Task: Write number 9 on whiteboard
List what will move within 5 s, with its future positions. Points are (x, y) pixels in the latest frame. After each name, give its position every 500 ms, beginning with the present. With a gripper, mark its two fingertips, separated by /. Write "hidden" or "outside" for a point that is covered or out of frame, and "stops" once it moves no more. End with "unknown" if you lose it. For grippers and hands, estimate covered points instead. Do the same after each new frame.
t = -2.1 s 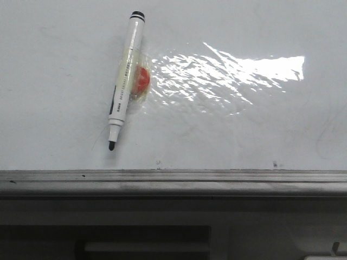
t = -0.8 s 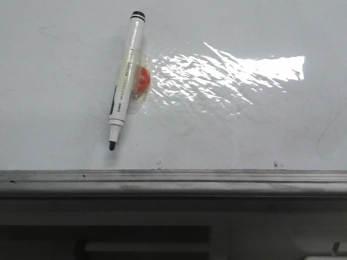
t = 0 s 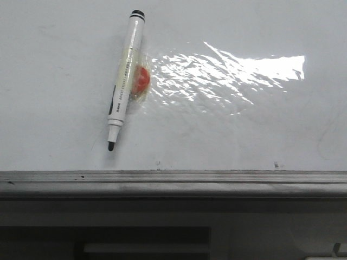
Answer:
white marker with taped red magnet: (127, 80) (128, 80) (128, 80) (130, 79) (141, 76) (151, 73) (157, 74) (152, 89) (164, 78) (201, 48) (246, 19)
left gripper: outside outside outside (145, 103)/(120, 104) (134, 124)/(119, 112) (123, 145)/(119, 121) (115, 160)/(117, 127) (110, 173)/(113, 139) (99, 105)/(99, 69) outside outside
right gripper: outside outside outside outside outside outside outside (82, 67)/(128, 57) (108, 45)/(152, 37) outside outside

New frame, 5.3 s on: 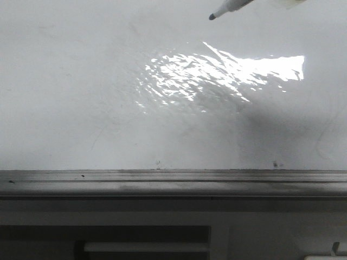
white marker with taped red magnet: (274, 1) (259, 3) (240, 21) (252, 49) (282, 84) (287, 81) (252, 21) (231, 31) (214, 39) (205, 34) (188, 60)
left gripper: outside outside outside outside outside outside outside (123, 128)/(118, 77) (149, 125)/(139, 82) (166, 129)/(158, 92) (153, 160)/(147, 128)
right gripper: outside outside (213, 12)/(233, 14) (228, 36)/(250, 35) (254, 76)/(278, 71) (270, 100)/(296, 93) outside (195, 28)/(227, 16) (180, 24)/(211, 11) (161, 15)/(192, 4) outside

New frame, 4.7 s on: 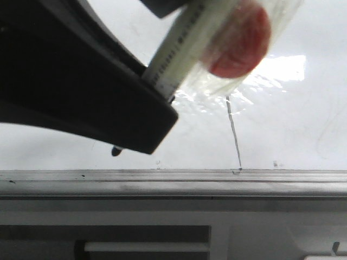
white marker with taped red magnet: (204, 34) (175, 62) (138, 36) (108, 29) (107, 24) (107, 27) (107, 32) stops
left gripper: (165, 133)/(160, 96) (147, 154)/(140, 128) (137, 88)/(122, 83) (116, 65)/(100, 66) (116, 57)/(101, 60) outside outside outside outside outside outside

